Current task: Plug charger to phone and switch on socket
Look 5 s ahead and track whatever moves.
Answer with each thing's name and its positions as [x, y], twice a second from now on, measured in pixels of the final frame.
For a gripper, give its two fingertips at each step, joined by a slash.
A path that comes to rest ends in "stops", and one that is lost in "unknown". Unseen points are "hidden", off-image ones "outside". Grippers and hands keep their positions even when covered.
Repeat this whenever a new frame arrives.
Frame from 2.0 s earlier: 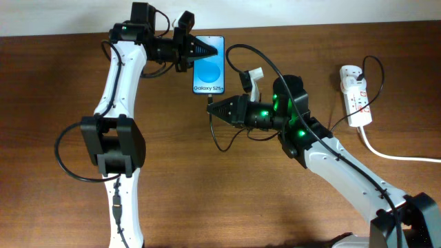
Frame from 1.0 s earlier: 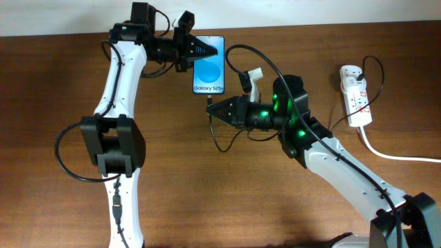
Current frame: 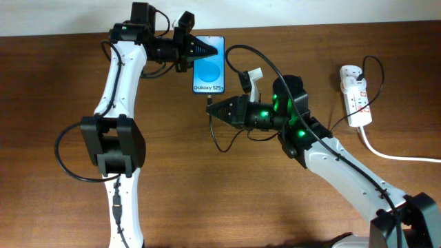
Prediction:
robot's right gripper: [208, 110]/[209, 110] [208, 110]/[208, 110] [209, 109]/[209, 109] [209, 108]/[210, 108] [211, 108]/[211, 108] [211, 107]/[211, 107] [211, 106]/[211, 106] [214, 104]/[214, 104] [214, 104]/[214, 104] [216, 103]/[217, 104] [226, 90]/[228, 93]

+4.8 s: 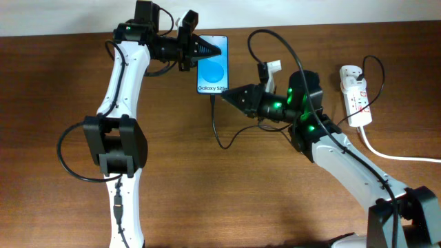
blue-screen Galaxy smartphone: [213, 65] [208, 76] [204, 88] [201, 98] [199, 106] [195, 107] [196, 111] [196, 112] [193, 113] [189, 114] [187, 114]
black charger cable: [294, 126] [292, 128] [290, 130] [289, 132] stops
robot's left gripper: [220, 52]/[220, 51] [219, 52]/[219, 52] [214, 70]/[214, 70] [209, 94]/[210, 94] [204, 97]/[204, 97] [198, 100]/[198, 100] [198, 104]/[203, 102] [195, 107]/[201, 104] [186, 108]/[196, 104] [175, 108]/[188, 105] [162, 104]/[177, 102]
robot's right gripper: [225, 93]/[225, 94] [229, 95]/[235, 100] [244, 104]/[254, 112] [245, 118]/[258, 126] [247, 126]/[262, 134] [249, 127]/[264, 135] stops

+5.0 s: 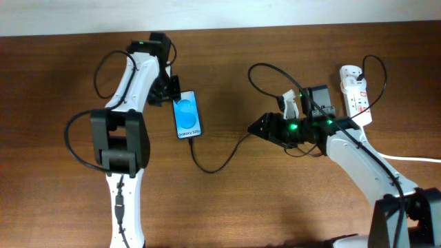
robot's left gripper: [162, 104]/[177, 102] [141, 60]/[160, 57] [137, 64]/[156, 61] [137, 67]/[157, 64] [135, 69]/[158, 66] [128, 71]/[166, 64] stops
robot's right gripper: [250, 130]/[264, 136] [260, 120]/[278, 123] [328, 86]/[358, 97] [423, 86]/outside [428, 84]/outside [381, 88]/[404, 108] [371, 92]/[393, 110] [366, 93]/[388, 111] [363, 92]/[385, 108] stops

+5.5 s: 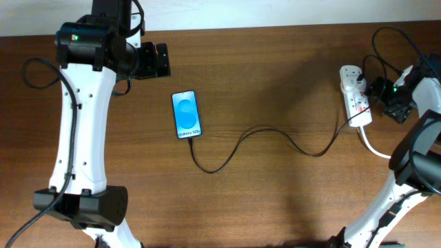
robot's right gripper: [363, 95]/[385, 114] [406, 83]/[426, 108] [399, 43]/[436, 58] [330, 88]/[369, 85] [326, 118]/[365, 116] [325, 114]/[365, 97] [315, 137]/[357, 118] [303, 147]/[342, 130] [298, 154]/[334, 142] stops

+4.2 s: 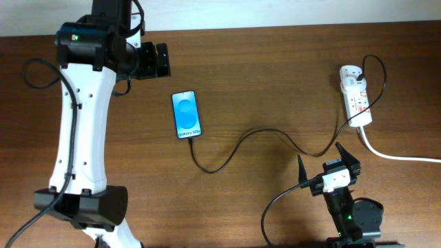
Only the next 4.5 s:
robot's left gripper: [128, 73]/[166, 67] [128, 73]/[166, 67] [128, 73]/[166, 67] [119, 74]/[159, 68] [107, 109]/[147, 106] [113, 134]/[153, 138] [120, 151]/[158, 156] [120, 155]/[158, 160] stops

